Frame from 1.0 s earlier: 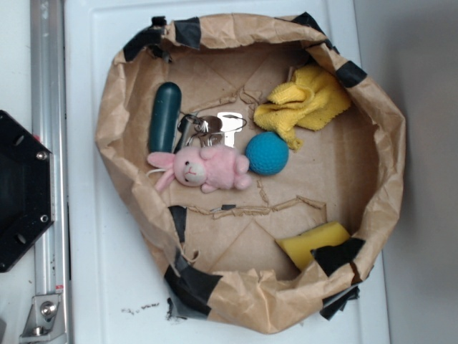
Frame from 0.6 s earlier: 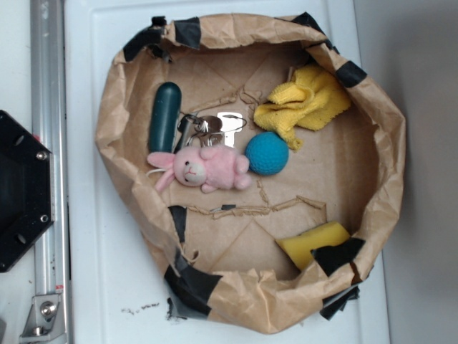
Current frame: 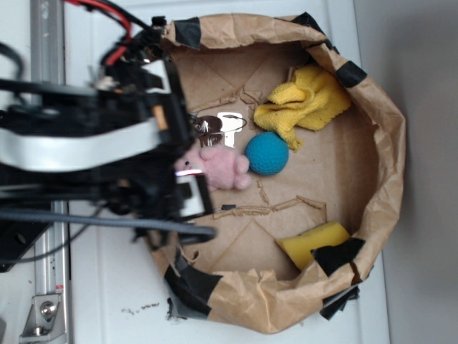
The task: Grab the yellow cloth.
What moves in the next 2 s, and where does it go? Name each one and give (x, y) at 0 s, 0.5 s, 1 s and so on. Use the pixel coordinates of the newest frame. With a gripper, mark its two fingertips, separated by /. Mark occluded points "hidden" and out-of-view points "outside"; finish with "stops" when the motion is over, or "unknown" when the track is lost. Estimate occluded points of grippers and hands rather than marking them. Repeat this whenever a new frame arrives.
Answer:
yellow cloth: (303, 104) (303, 104) (303, 104) (315, 106) (320, 107)
blue ball: (267, 153) (267, 153) (265, 153) (290, 154) (298, 156)
robot gripper: (156, 79)/(192, 195) (231, 68)/(267, 165) (268, 63)/(281, 145) (320, 85)/(327, 157) (336, 111)/(340, 143)

